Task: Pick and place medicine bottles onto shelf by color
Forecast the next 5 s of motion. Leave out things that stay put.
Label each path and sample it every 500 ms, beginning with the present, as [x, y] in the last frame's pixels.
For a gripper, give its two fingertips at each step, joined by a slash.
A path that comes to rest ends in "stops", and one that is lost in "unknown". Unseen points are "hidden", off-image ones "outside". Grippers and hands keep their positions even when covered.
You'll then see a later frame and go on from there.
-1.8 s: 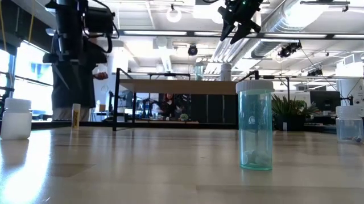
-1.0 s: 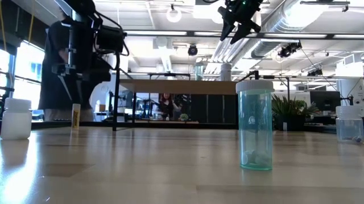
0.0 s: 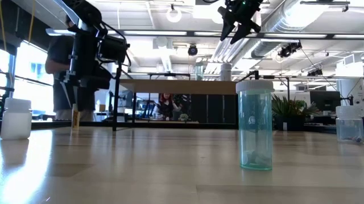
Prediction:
slim amber bottle with white cap: [76, 117] [76, 117] [75, 116] [81, 89] [96, 70] [117, 58] [135, 50] [139, 61] [136, 64] [135, 67] [135, 69]
robot's left gripper: [74, 108]/[79, 111] [76, 109]/[79, 110] [76, 108]/[78, 108] [74, 86]/[77, 86] [97, 50]/[101, 48] [118, 31]/[121, 29] [134, 45]/[136, 44] [138, 55]/[140, 53] [134, 58]/[135, 57] [134, 62]/[136, 61] [135, 63]/[136, 62]

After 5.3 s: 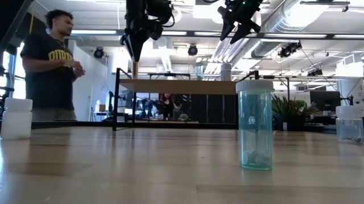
robot's left gripper: [134, 63]/[136, 62] [136, 63]/[137, 62] [136, 63]/[138, 62] [141, 63]/[142, 62] [142, 63]/[144, 62] [147, 61]/[149, 60] [157, 42]/[159, 40] [167, 13]/[168, 10] outside outside outside
robot's right gripper: [221, 40]/[230, 44] [221, 40]/[230, 44] [221, 40]/[230, 44] [221, 40]/[230, 44] [221, 40]/[230, 44] [221, 40]/[230, 44] [221, 41]/[230, 44] [221, 41]/[229, 47] [217, 28]/[225, 38] [230, 22]/[240, 35] [282, 23]/[296, 40]

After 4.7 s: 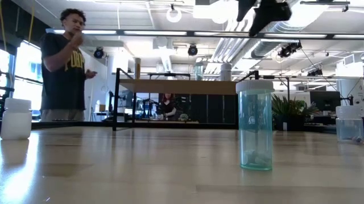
pink translucent pill bottle: hidden hidden hidden hidden hidden hidden hidden hidden [226, 20] [192, 16] [199, 24]
robot's left gripper: outside outside outside outside outside outside outside outside outside outside [119, 3]/outside
robot's right gripper: [242, 22]/[253, 37] [322, 19]/[336, 38] outside outside outside outside outside outside [228, 5]/[238, 14] [194, 10]/[200, 16] [194, 18]/[199, 22]

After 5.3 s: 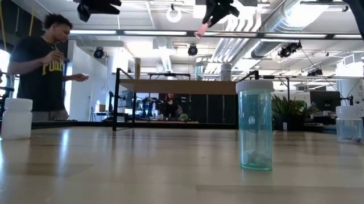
pink translucent pill bottle: [203, 28] [226, 41] [231, 53] [236, 65] [235, 71] [233, 72] stops
robot's left gripper: [120, 13]/[122, 6] [119, 20]/[122, 16] [118, 22]/[122, 18] [119, 22]/[122, 17] [119, 22]/[122, 17] [119, 22]/[122, 17] [119, 22]/[122, 17] [119, 22]/[122, 18] [118, 23]/[122, 18] [111, 32]/[117, 22] [93, 35]/[92, 20]
robot's right gripper: [204, 25]/[208, 27] [225, 36]/[229, 39] [228, 48]/[231, 51] [239, 65]/[242, 66] [232, 67]/[236, 67] [231, 69]/[235, 69] [231, 69]/[235, 69] [230, 69]/[235, 69] [223, 56]/[228, 58] [220, 44]/[225, 46] [217, 29]/[222, 32]

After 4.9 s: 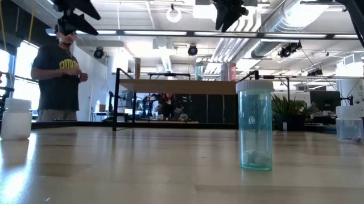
white bottle with blue label: hidden hidden hidden hidden hidden hidden hidden hidden [15, 51] [84, 29] [123, 16]
robot's left gripper: [98, 34]/[100, 20] [67, 47]/[67, 32] [27, 50]/[16, 27] outside outside outside outside outside outside [88, 22]/[79, 10] [123, 3]/outside

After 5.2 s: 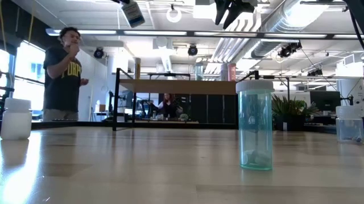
white bottle with blue label: [132, 13] [144, 36] [147, 58] [146, 70] stops
robot's left gripper: [129, 5]/[130, 4] [148, 26]/[148, 25] [147, 55]/[146, 54] [147, 66]/[146, 63] [147, 69]/[146, 67] [149, 70]/[148, 67] [148, 58]/[147, 55] [146, 33]/[147, 28] [144, 15]/[142, 3] outside outside
robot's right gripper: [217, 25]/[224, 29] [217, 25]/[224, 29] [217, 25]/[224, 29] [217, 25]/[224, 29] [217, 25]/[224, 29] [217, 25]/[224, 29] [217, 25]/[224, 29] [216, 20]/[222, 25] [209, 14]/[215, 20] [202, 13]/[209, 20] [219, 31]/[224, 35]

